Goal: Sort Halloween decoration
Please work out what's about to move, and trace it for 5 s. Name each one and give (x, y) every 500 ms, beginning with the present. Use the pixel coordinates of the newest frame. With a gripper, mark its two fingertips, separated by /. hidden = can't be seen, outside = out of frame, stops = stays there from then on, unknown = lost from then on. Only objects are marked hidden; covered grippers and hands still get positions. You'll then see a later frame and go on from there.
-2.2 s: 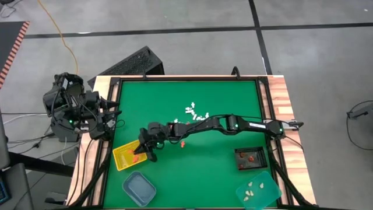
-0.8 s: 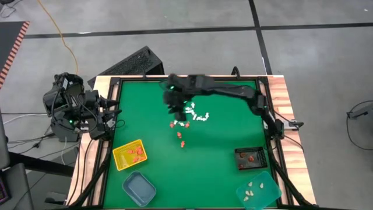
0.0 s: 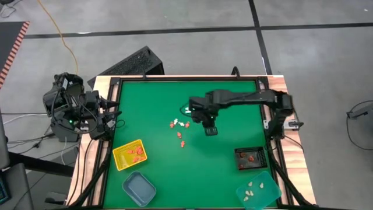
small orange pumpkin decoration: (187, 125) hidden hidden (187, 125) (187, 125) hidden hidden (167, 127) (150, 133) (137, 144) (135, 149)
robot's right gripper: (204, 128)/(203, 123) (190, 134)/(189, 129) (186, 130)/(186, 122) (185, 128)/(185, 120) (187, 130)/(188, 123) (189, 128)/(189, 125) (188, 128)/(188, 128) (167, 128)/(167, 128) (152, 134)/(152, 134) (138, 147)/(138, 147) (138, 151)/(138, 150)

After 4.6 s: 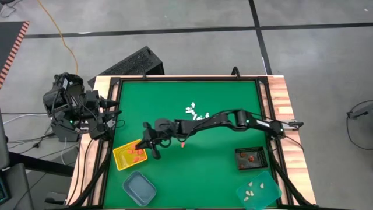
robot's right gripper: (136, 149)/(136, 148) (138, 152)/(138, 150) (140, 152)/(139, 147) (162, 127)/(162, 123) (169, 129)/(167, 124) (172, 126)/(169, 119) (171, 127)/(168, 120) (175, 130)/(172, 122) (174, 128)/(172, 124) (173, 126)/(173, 125) (172, 126)/(172, 126)

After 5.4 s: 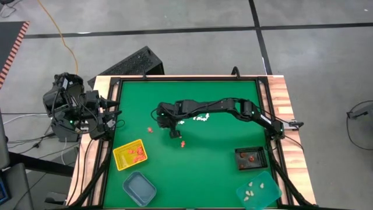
small orange pumpkin decoration: (150, 130) (150, 130) (150, 130) (150, 130) (150, 130) (150, 129) (149, 129) (146, 129) (137, 138) (133, 148) (136, 149)
robot's right gripper: (164, 126)/(164, 126) (146, 127)/(146, 123) (148, 130)/(150, 124) (149, 134)/(152, 129) (151, 135)/(153, 129) (152, 132)/(153, 128) (153, 130)/(153, 130) (150, 132)/(150, 132) (137, 136)/(137, 135) (135, 149)/(135, 149) (138, 152)/(137, 149)

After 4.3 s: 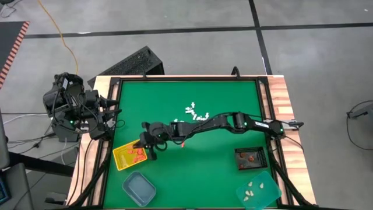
small orange pumpkin decoration: (131, 147) (135, 148) (138, 150) stops
robot's right gripper: (134, 146)/(134, 146) (136, 150)/(136, 149) (139, 153)/(138, 147) (172, 122)/(174, 118) (180, 135)/(186, 130) (178, 142)/(184, 138) (177, 137)/(183, 132) (177, 137)/(182, 133) (180, 139)/(185, 135) (179, 137)/(182, 135) (181, 138)/(181, 137)

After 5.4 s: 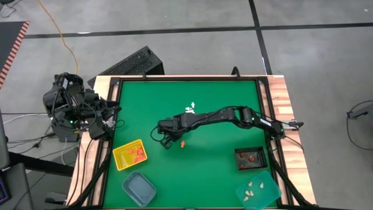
robot's right gripper: (172, 138)/(172, 138) (150, 144)/(150, 144) (134, 146)/(134, 146) (135, 150)/(135, 150) (137, 152)/(137, 151) (138, 153)/(138, 149) (154, 138)/(154, 133) (177, 144)/(173, 140) (182, 148)/(179, 145) (185, 148)/(182, 146) (182, 145)/(182, 145)

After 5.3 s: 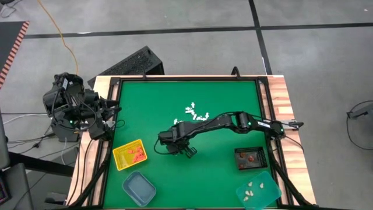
robot's right gripper: (181, 145)/(181, 144) (154, 143)/(154, 143) (135, 149)/(135, 149) (127, 154)/(127, 154) (128, 154)/(128, 154) (129, 151)/(129, 151) (128, 151)/(128, 151) (130, 151)/(129, 149) (133, 147)/(132, 142) (164, 112)/(164, 106) (192, 99)/(196, 96)

